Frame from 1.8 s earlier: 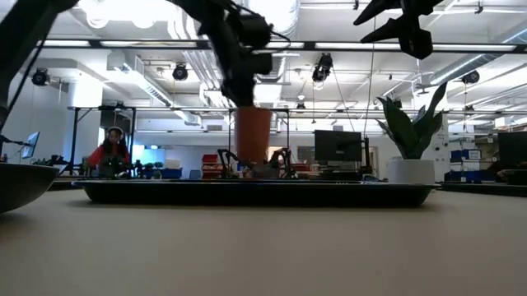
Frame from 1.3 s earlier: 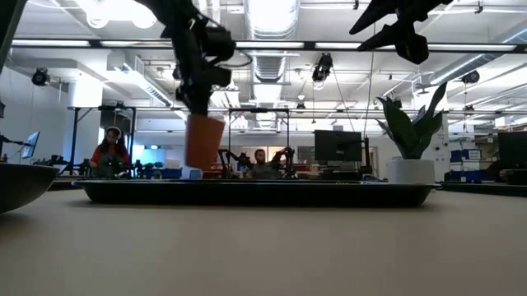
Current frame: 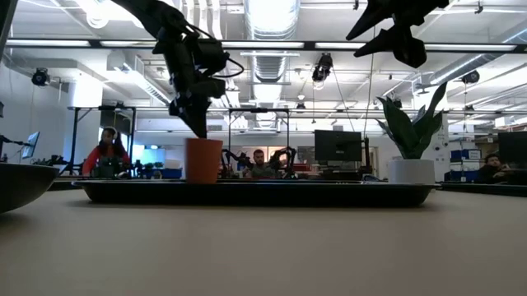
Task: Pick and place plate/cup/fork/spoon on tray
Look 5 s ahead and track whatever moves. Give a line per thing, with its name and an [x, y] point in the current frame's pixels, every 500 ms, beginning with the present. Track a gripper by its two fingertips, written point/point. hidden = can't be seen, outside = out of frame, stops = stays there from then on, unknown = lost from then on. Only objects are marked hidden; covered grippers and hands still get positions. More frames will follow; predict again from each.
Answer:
spoon with wooden handle: hidden hidden hidden hidden hidden hidden hidden hidden [140, 133] [172, 77] [195, 52]
robot's left gripper: [203, 137]/[203, 137] [204, 135]/[206, 134] [162, 114]/[164, 113] [128, 144]/[132, 144] [122, 159]/[129, 158] [124, 176]/[143, 175] [116, 199]/[132, 201] [130, 194]/[133, 194] [134, 132]/[137, 132] [172, 77]/[174, 75] [195, 50]/[196, 48]
robot's right gripper: [346, 38]/[352, 51] [346, 38]/[352, 51] [347, 37]/[352, 50] [350, 32]/[353, 46] [356, 26]/[357, 41] [356, 25]/[356, 40] [356, 25]/[356, 40] [355, 25]/[356, 40] [353, 34]/[354, 48] [296, 65]/[297, 69] [230, 62]/[235, 73]

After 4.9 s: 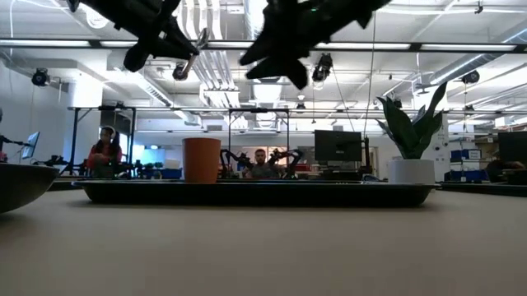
spoon with wooden handle: [194, 53] [196, 48] [195, 45] [200, 43] [206, 42] [210, 43] [223, 46] [269, 30] [297, 45] [300, 89] [309, 130]
robot's left gripper: [193, 55]/[194, 53] [197, 44]/[198, 41] [197, 39]/[198, 37] [199, 39]/[200, 37] [206, 25]/[207, 23] [208, 25]/[208, 23] [207, 24]/[207, 23] [205, 27]/[205, 27] [199, 36]/[199, 36] [195, 31]/[195, 31] [190, 36]/[190, 36]
robot's right gripper: [243, 62]/[247, 73] [206, 61]/[215, 70] [190, 59]/[200, 67] [192, 39]/[202, 50] [187, 38]/[197, 48] [190, 43]/[197, 49] [200, 53]/[200, 54] [260, 40]/[260, 40] [290, 50]/[290, 50] [286, 90]/[286, 90] [300, 127]/[300, 127]

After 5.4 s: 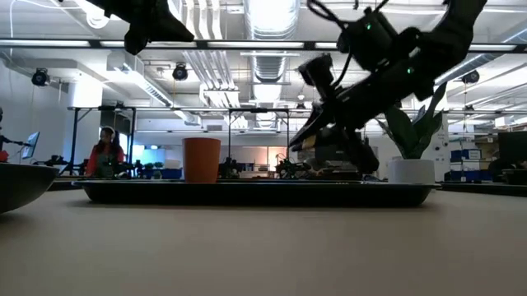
spoon with wooden handle: [301, 146] [291, 157] [300, 163] [307, 169] [311, 174] [316, 178] [320, 180] [319, 178] [314, 174] [311, 175] [298, 184]
robot's right gripper: [292, 144]/[292, 144] [283, 155]/[283, 155] [292, 159]/[292, 160] [300, 172]/[301, 173] [307, 180]/[307, 180] [309, 181]/[309, 182] [319, 191]/[319, 192] [316, 187]/[320, 191] [303, 170]/[308, 178] [309, 168]/[321, 183] [334, 168]/[352, 182]

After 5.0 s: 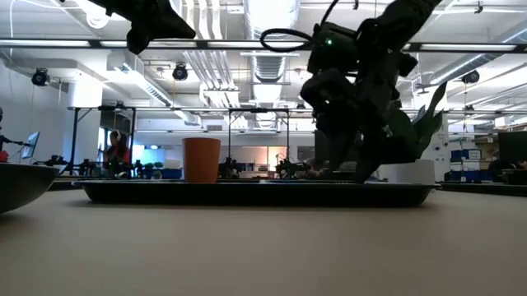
spoon with wooden handle: [298, 184] [296, 184] [296, 184] [298, 184] [309, 185] [319, 185] [324, 185] stops
robot's right gripper: [334, 168]/[352, 182] [296, 134]/[308, 145] [269, 158]/[269, 158] [257, 194]/[257, 194] [278, 189]/[278, 189] [295, 191]/[295, 191] [305, 159]/[305, 159] [336, 180]/[336, 180] [334, 189]/[334, 189] [337, 190]/[337, 190] [342, 186]/[342, 186]

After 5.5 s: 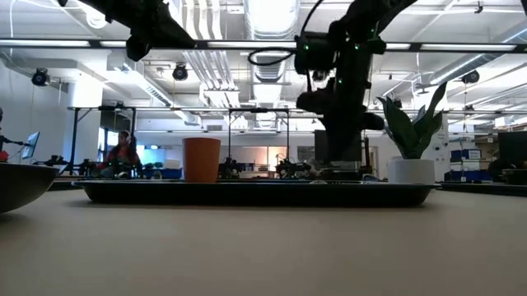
robot's right gripper: [332, 158]/[332, 158] [351, 187]/[351, 187] [337, 179]/[337, 179] [341, 186]/[342, 186] [346, 193]/[346, 193] [345, 187]/[345, 187] [311, 170]/[311, 170] [305, 181]/[305, 181] [309, 186]/[310, 186] [314, 189]/[314, 189] [301, 176]/[301, 176]

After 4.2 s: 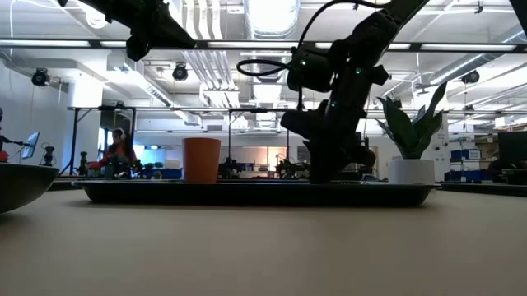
robot's left gripper: [192, 42]/[192, 42] [192, 42]/[192, 42] [192, 42]/[192, 42] [192, 42]/[192, 42] [192, 42]/[192, 42] [192, 42]/[192, 42] [192, 42]/[192, 42] [194, 25]/[194, 25] [184, 11]/outside [126, 40]/[120, 14] outside
robot's right gripper: [313, 188]/[314, 188] [308, 183]/[308, 183] [304, 176]/[304, 176] [292, 170]/[292, 170] [302, 181]/[302, 181] [308, 184]/[308, 184] [303, 178]/[303, 178] [260, 107]/[260, 107] [256, 36]/[256, 36] outside outside

